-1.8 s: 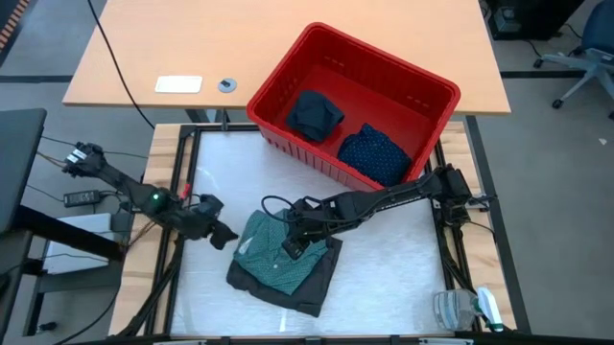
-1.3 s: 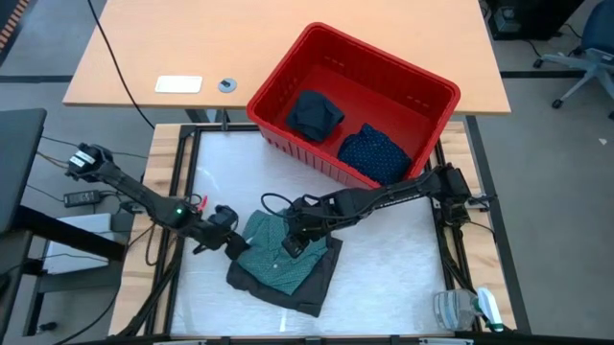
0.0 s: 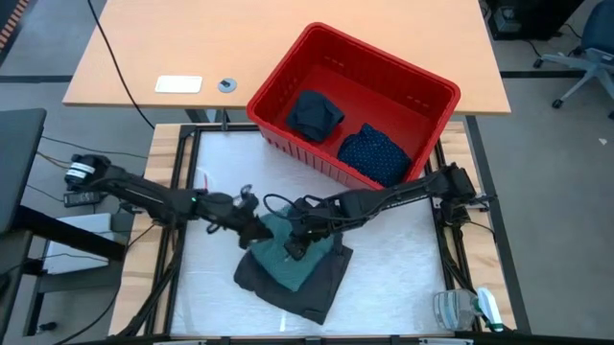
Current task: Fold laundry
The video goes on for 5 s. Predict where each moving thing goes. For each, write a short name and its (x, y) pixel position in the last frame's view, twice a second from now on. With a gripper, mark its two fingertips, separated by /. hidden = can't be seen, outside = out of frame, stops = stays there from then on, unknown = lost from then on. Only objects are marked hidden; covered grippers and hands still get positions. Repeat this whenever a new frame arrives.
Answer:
green checked shirt: (290, 248) (281, 246) (280, 249) (283, 230) (296, 147) (302, 135) (309, 123) (316, 111) stops
dark gray folded trousers: (296, 267) (296, 267) (296, 267) (296, 267) (296, 267) (296, 267) (296, 267) (296, 267) (296, 267) (294, 265) (281, 250)
robot's left gripper: (276, 236)/(276, 237) (264, 247)/(264, 248) (270, 240)/(269, 241) (271, 217)/(269, 224) (254, 185)/(251, 197) (259, 198)/(260, 204) (254, 210)/(257, 211) (242, 235)/(246, 238) (251, 252)/(260, 260) (262, 251)/(267, 257) (251, 239)/(251, 239)
robot's right gripper: (289, 241)/(296, 233) (280, 247)/(282, 225) (269, 248)/(271, 229) (267, 229)/(269, 225) (295, 138)/(298, 135) (325, 90)/(329, 86) (313, 101)/(317, 98) (324, 73)/(339, 65) (322, 126)/(338, 114) (321, 148)/(338, 138) (306, 168)/(317, 153)

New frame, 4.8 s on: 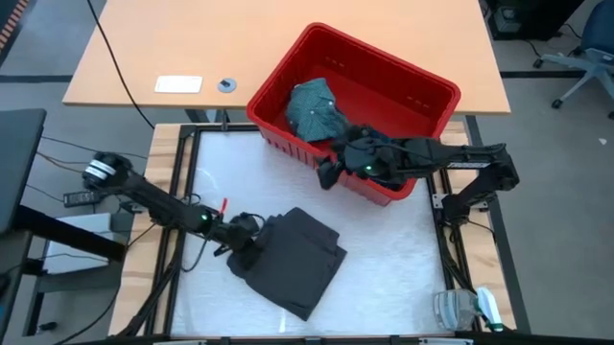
dark gray folded trousers: (290, 262) (268, 232) (276, 191) (283, 173) (297, 134) (311, 93) (326, 90) (345, 107) (368, 121) (373, 124) (373, 124)
robot's left gripper: (261, 250)/(262, 250) (248, 214)/(248, 215) (263, 174)/(263, 175) (274, 153)/(274, 155) (266, 105)/(271, 112) (289, 92)/(294, 99) (277, 71)/(285, 81) (252, 73)/(265, 84) (258, 92)/(270, 103) (276, 117)/(282, 130) (304, 169)/(302, 175)
robot's right gripper: (314, 155)/(329, 144) (292, 187)/(295, 170) (271, 184)/(269, 164) (275, 172)/(276, 165) (301, 95)/(302, 93) (315, 64)/(317, 62) (323, 93)/(324, 92) (348, 103)/(348, 103) (371, 112)/(374, 111) (382, 91)/(397, 86) (429, 124)/(439, 124)

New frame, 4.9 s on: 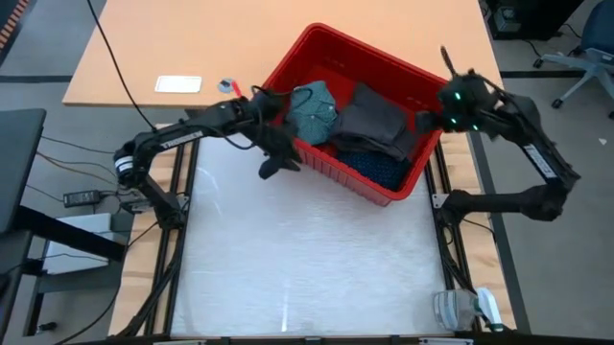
green checked shirt: (315, 113) (315, 113) (297, 106) (287, 104) (284, 97) (290, 71) (288, 60) (289, 50) (290, 45) stops
dark gray folded trousers: (373, 124) (373, 124) (357, 116) (345, 112) (343, 103) (348, 77) (346, 66) (345, 52) (346, 43) stops
red plastic basket: (353, 113) (353, 113) (334, 105) (325, 103) (323, 95) (329, 68) (327, 56) (326, 44) (325, 37) stops
navy polka-dot garment: (374, 157) (374, 157) (357, 148) (349, 144) (348, 133) (355, 98) (353, 82) (354, 66) (357, 57) stops
robot's left gripper: (301, 162)/(299, 170) (313, 181)/(312, 184) (321, 160)/(321, 160) (312, 144)/(312, 144) (316, 174)/(316, 174) (327, 110)/(327, 110) (298, 94)/(298, 94) (285, 111)/(285, 111) (267, 125)/(267, 125) (246, 166)/(246, 166) (240, 188)/(240, 188)
robot's right gripper: (416, 118)/(427, 116) (438, 136)/(439, 136) (422, 137)/(423, 137) (417, 127)/(418, 127) (399, 123)/(399, 123) (390, 118)/(390, 118) (363, 141)/(363, 141) (381, 95)/(381, 95) (349, 130)/(349, 130) (347, 177)/(347, 177) (373, 190)/(373, 190)

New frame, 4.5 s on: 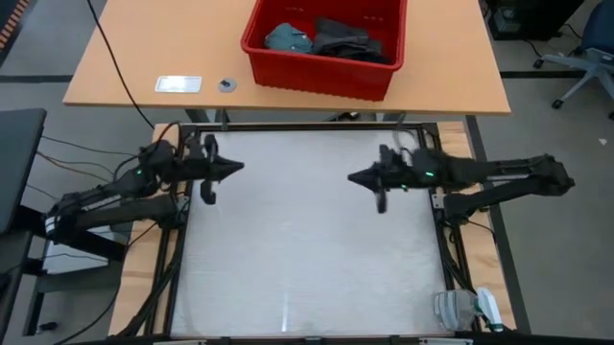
robot's left gripper: (246, 166)/(246, 166) (240, 188)/(240, 188) (232, 184)/(232, 184) (233, 190)/(233, 190) (240, 198)/(240, 198) stops
robot's right gripper: (347, 177)/(347, 177) (373, 190)/(373, 190) (378, 190)/(378, 190) (377, 194)/(377, 194) stops

